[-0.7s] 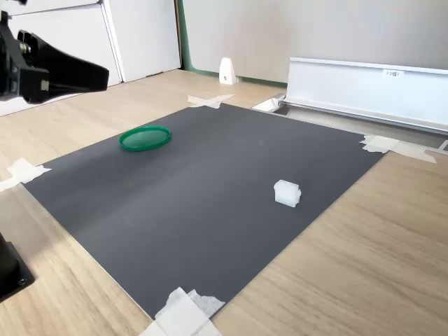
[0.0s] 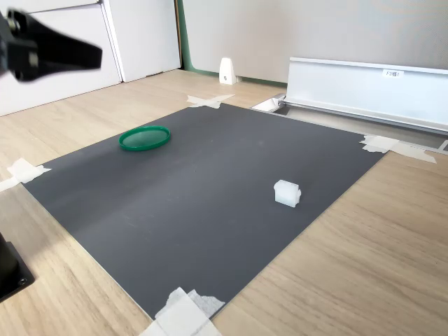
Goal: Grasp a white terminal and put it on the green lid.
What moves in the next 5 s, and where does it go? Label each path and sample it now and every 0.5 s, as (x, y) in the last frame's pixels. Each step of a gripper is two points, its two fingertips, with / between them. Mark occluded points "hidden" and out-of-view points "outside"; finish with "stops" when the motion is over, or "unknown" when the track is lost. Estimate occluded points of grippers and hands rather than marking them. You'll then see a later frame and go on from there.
gripper: (92, 53)/(92, 53) outside (150, 58)/(150, 58) (162, 90)/(201, 91) (206, 53)/(271, 51) (260, 90)/(329, 102) (270, 115)/(332, 128) (254, 171)/(311, 185) (260, 180)/(313, 198) (263, 183)/(314, 202) (273, 186)/(299, 194)

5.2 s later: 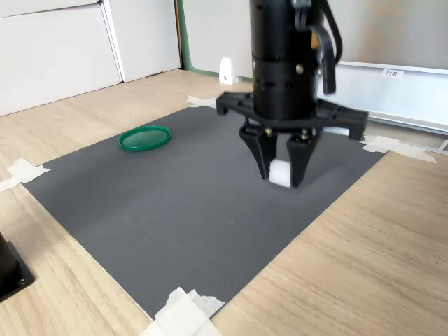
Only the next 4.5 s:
white terminal: (281, 173) (209, 111) (162, 86) (151, 117) (148, 130) stops
gripper: (269, 164)/(295, 172) (194, 80)/(218, 80) (129, 93)/(149, 91) (133, 127)/(152, 124) (135, 132)/(158, 128) (117, 85)/(158, 76) outside outside outside (109, 94)/(109, 94)

